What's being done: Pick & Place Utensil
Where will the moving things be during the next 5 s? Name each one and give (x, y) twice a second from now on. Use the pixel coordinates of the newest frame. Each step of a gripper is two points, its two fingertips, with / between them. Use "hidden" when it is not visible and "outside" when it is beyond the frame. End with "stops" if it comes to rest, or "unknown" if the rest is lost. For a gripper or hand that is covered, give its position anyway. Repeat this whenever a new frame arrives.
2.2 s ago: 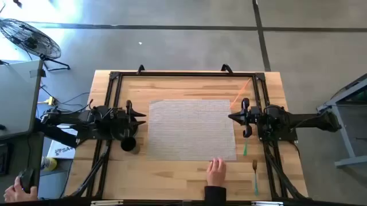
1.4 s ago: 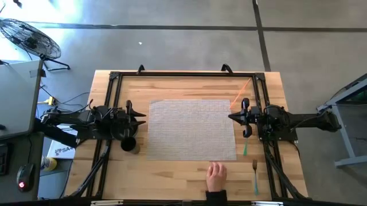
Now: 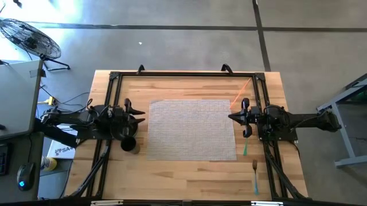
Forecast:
black cup: (130, 145) (130, 145) (130, 145) (130, 145) (130, 145) (130, 145) (130, 145) (130, 145) (130, 145) (131, 145) (139, 149)
robot's left gripper: (145, 113)/(145, 119) (138, 101)/(139, 106) (143, 105)/(145, 113) (148, 115)/(150, 126) (143, 148)/(143, 159) (123, 166)/(127, 178) (115, 155)/(121, 167) (117, 150)/(124, 160) (122, 147)/(128, 159) (126, 144)/(133, 156) (134, 142)/(138, 155)

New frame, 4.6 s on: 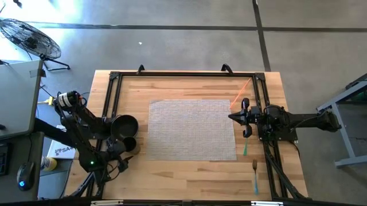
black cup: (131, 146) (141, 150) (149, 155) (151, 160) (153, 165) (150, 164) (147, 163) (146, 162) (144, 161) (148, 164) (193, 144)
robot's left gripper: (128, 144)/(134, 156) (135, 143)/(139, 156) (137, 145)/(141, 157) (152, 155)/(153, 170) (157, 159)/(158, 173) (155, 160)/(156, 175) (153, 159)/(153, 175) (152, 159)/(152, 174) (151, 157)/(151, 171) (158, 160)/(156, 174) (198, 135)/(198, 149)

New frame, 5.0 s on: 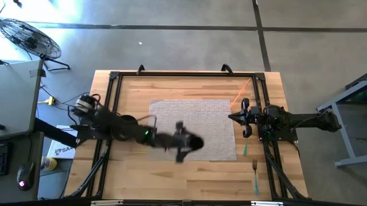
black cup: (193, 144) (205, 129) (216, 113) (225, 101) (224, 102) (222, 103) stops
robot's left gripper: (198, 135)/(198, 149) (215, 101)/(218, 112) (224, 93)/(229, 103) (227, 92)/(232, 101) (226, 93)/(231, 102) (225, 96)/(231, 107) (221, 95)/(228, 106) (221, 97)/(227, 109) (219, 99)/(225, 111) (206, 103)/(211, 114) (183, 114)/(185, 126)

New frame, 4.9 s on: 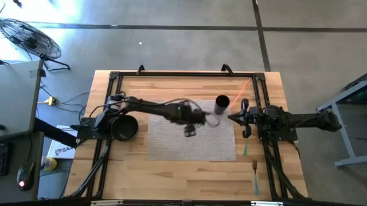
black bowl: (124, 128) (124, 128) (124, 128) (124, 128) (124, 128) (124, 128) (126, 129) (128, 131) (132, 131) (136, 131) (144, 130)
robot's left gripper: (190, 112)/(193, 123) (153, 128)/(156, 140) (126, 119)/(135, 127) (120, 111)/(129, 117) (124, 111)/(130, 119) (126, 113)/(129, 122) (132, 117)/(134, 122) (133, 119)/(135, 122) (134, 120)/(134, 121) (134, 122)/(134, 122) (139, 121)/(139, 121)

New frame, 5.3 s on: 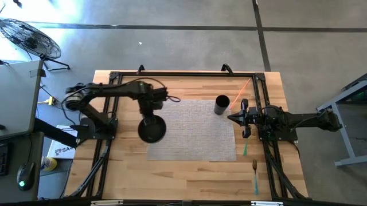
black bowl: (152, 129) (169, 125) (183, 123) (191, 122) stops
robot's left gripper: (149, 118)/(149, 118) (175, 113)/(175, 113) (187, 114)/(187, 114) (186, 111)/(186, 111) (182, 114)/(182, 114) (183, 113)/(183, 113) (180, 111)/(182, 114) (182, 104)/(183, 108) (184, 95)/(184, 100) (177, 99)/(177, 103) (171, 107)/(172, 111)

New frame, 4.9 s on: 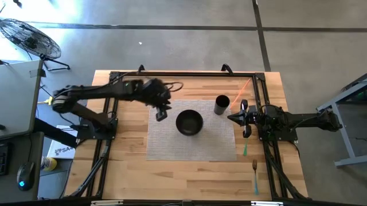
robot's left gripper: (171, 104)/(172, 108) (176, 113)/(176, 117) (176, 113)/(176, 117) (176, 114)/(176, 118) (175, 114)/(176, 119) stops
robot's right gripper: (228, 117)/(228, 117) (229, 111)/(229, 111) (237, 91)/(237, 91) (242, 81)/(242, 81) (243, 79)/(243, 79) (241, 82)/(241, 82) (238, 88)/(242, 89) (238, 90)/(242, 92) (236, 93)/(240, 94) (239, 95)/(240, 95) (240, 91)/(240, 91)

